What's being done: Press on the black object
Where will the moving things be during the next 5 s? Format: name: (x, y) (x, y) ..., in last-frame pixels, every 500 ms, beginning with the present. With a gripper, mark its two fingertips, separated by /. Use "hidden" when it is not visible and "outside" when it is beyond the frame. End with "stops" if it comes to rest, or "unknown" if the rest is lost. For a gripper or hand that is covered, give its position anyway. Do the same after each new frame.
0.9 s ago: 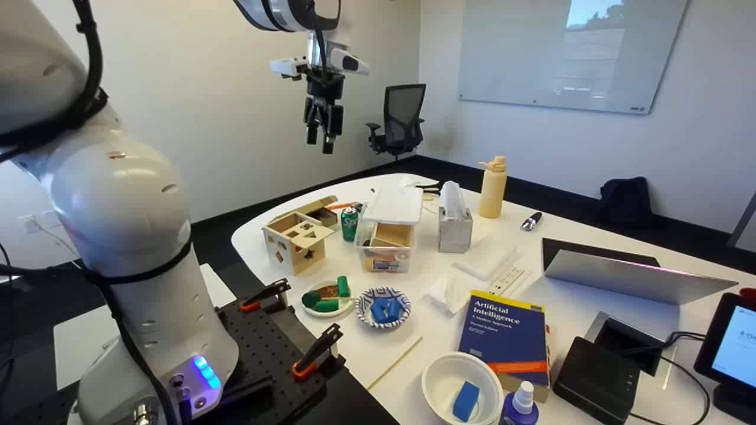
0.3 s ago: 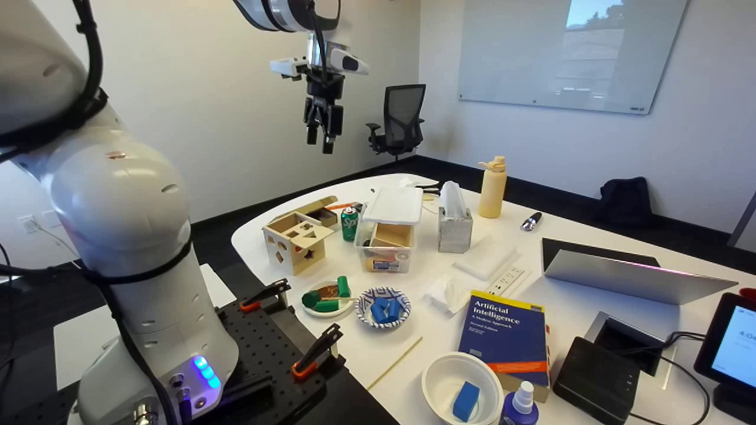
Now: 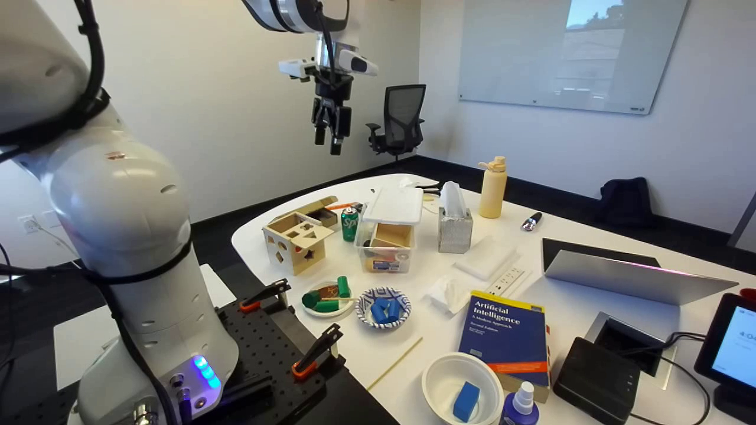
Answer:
gripper: (335, 154)/(319, 144) (424, 161)/(408, 149) (509, 194)/(490, 178) (552, 255)/(539, 235) (564, 303)/(561, 295) (567, 335)/(567, 335) (575, 345)/(574, 345) (574, 352)/(574, 352) (574, 359)/(574, 359) (574, 359)/(574, 359) (582, 329)/(582, 328)

